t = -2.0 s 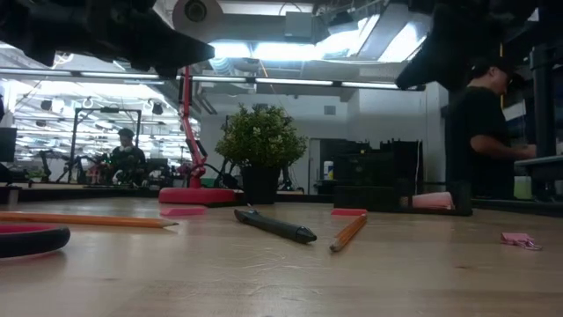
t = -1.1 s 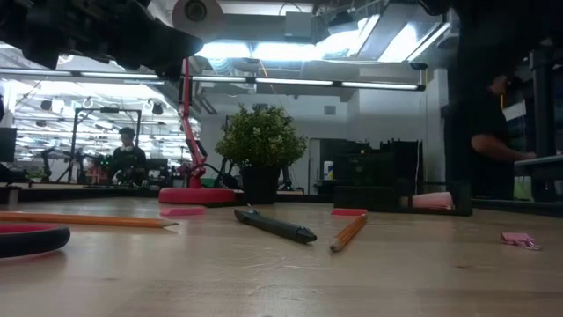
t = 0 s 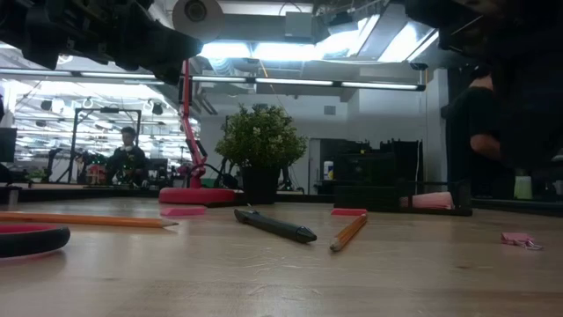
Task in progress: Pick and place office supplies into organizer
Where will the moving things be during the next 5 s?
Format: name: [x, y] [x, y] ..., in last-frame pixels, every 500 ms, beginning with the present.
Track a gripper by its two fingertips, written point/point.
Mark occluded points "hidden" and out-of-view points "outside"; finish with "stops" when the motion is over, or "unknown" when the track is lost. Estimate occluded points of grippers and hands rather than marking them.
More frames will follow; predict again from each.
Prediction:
pink binder clip: [521, 240] [521, 240] [521, 240] [521, 240] [523, 240] [525, 240] [503, 215] [476, 182] [424, 117] [379, 64] [358, 58]
robot's right gripper: [508, 184]/[524, 187] [501, 206]/[540, 210] [495, 259]/[539, 262] [479, 263]/[524, 266] [478, 264]/[524, 268] [497, 267]/[525, 269] [489, 262]/[508, 262] [451, 192]/[467, 192] [396, 99]/[409, 101] [365, 76]/[375, 76] [349, 66]/[357, 66]

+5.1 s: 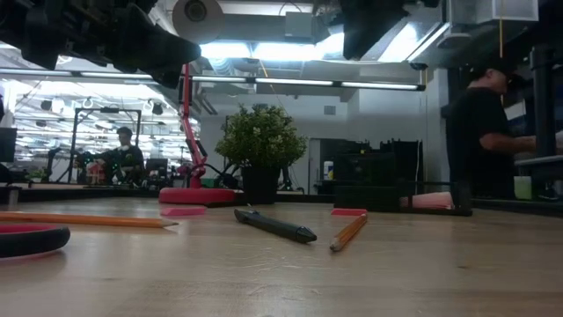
robot's right gripper: [347, 66]/[355, 66] [357, 102]/[365, 100] [365, 143]/[372, 142] [360, 166]/[367, 166] [354, 170]/[361, 170] [358, 189]/[365, 189] [352, 185]/[359, 185] stops

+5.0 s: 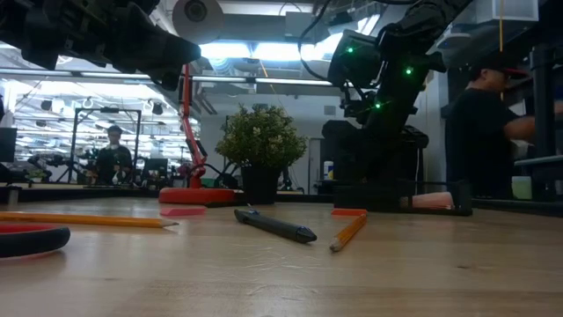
robot's left gripper: [200, 53]/[199, 53] [200, 53]/[200, 53] [201, 55]/[201, 55] [194, 50]/[193, 50] [220, 85]/[220, 85] [239, 138]/[240, 137] [223, 164]/[229, 164] [224, 186]/[231, 187] [222, 185]/[230, 186] [213, 209]/[221, 212] [209, 211]/[213, 213]
robot's right gripper: [354, 183]/[362, 183] [346, 178]/[357, 178] [317, 120]/[321, 120] [338, 73]/[339, 73] [340, 110]/[341, 110] [352, 101]/[352, 101] [352, 97]/[352, 97] [350, 85]/[350, 85] [346, 90]/[346, 90] stops

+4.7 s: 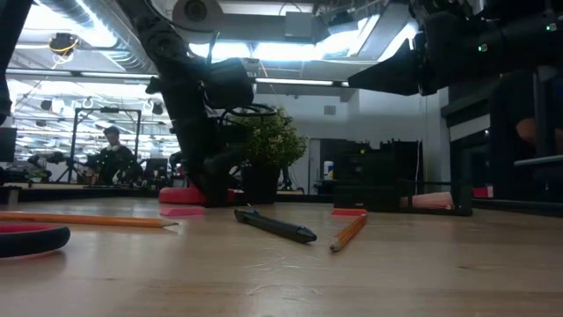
black pen: [227, 204] [233, 191] [238, 179] [264, 122] [285, 65] [288, 37] [291, 33] [289, 31] [289, 31] [290, 33] [292, 38]
robot's left gripper: [208, 209]/[215, 212] [211, 211]/[212, 212] [223, 181]/[224, 181] [258, 128]/[259, 128] [275, 77]/[275, 76] [282, 55]/[282, 53] [286, 44]/[286, 42] [286, 45]/[285, 44] [286, 46]/[285, 44] [286, 50]/[285, 42] [277, 61]/[276, 54]
robot's right gripper: [346, 90]/[346, 90] [347, 93]/[347, 93] [346, 90]/[347, 90] [347, 82]/[347, 83] [346, 54]/[345, 58] [324, 25]/[322, 34] [299, 25]/[299, 33] [295, 9]/[295, 18] [295, 13]/[295, 14] [295, 13]/[295, 15] [296, 24]/[296, 25]

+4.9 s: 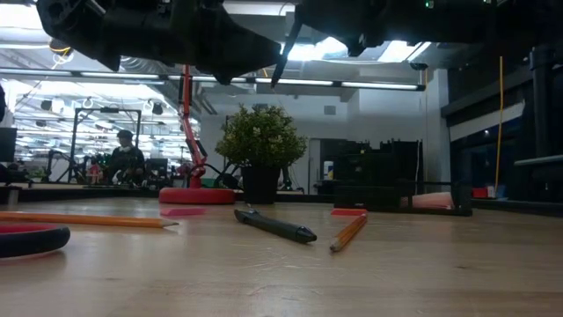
black pen: [291, 37] [297, 44] [300, 49] [300, 49] [300, 49] [311, 53] [340, 67] [361, 94] [365, 116] [363, 137] [361, 150]
robot's left gripper: [280, 58]/[279, 51] [268, 49]/[267, 46] [266, 53]/[266, 53] stops
robot's right gripper: [296, 20]/[296, 21] [299, 33]/[299, 35] [299, 37]/[299, 38] [299, 37]/[299, 39] [299, 38]/[299, 39] [302, 46]/[302, 47] [342, 60]/[342, 60] [357, 98]/[358, 98] [357, 108]/[359, 108] [356, 130]/[357, 130] [350, 140]/[351, 140]

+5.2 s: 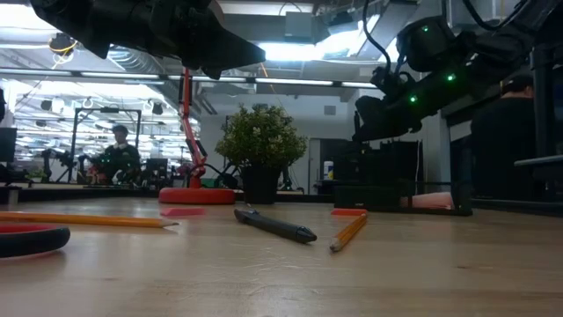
robot's left gripper: [265, 57]/[265, 57] [265, 57]/[265, 57] [265, 57]/[265, 57] [265, 57]/[265, 57] [259, 65]/[259, 64] [198, 90]/[198, 90] [94, 118]/[94, 118] [61, 149]/[57, 149] [38, 169]/[18, 172] [18, 209]/outside [18, 222]/outside
robot's right gripper: [352, 143]/[353, 143] [350, 143]/[355, 143] [343, 126]/[349, 126] [329, 97]/[333, 98] [339, 60]/[339, 60] [351, 42]/[351, 42] stops

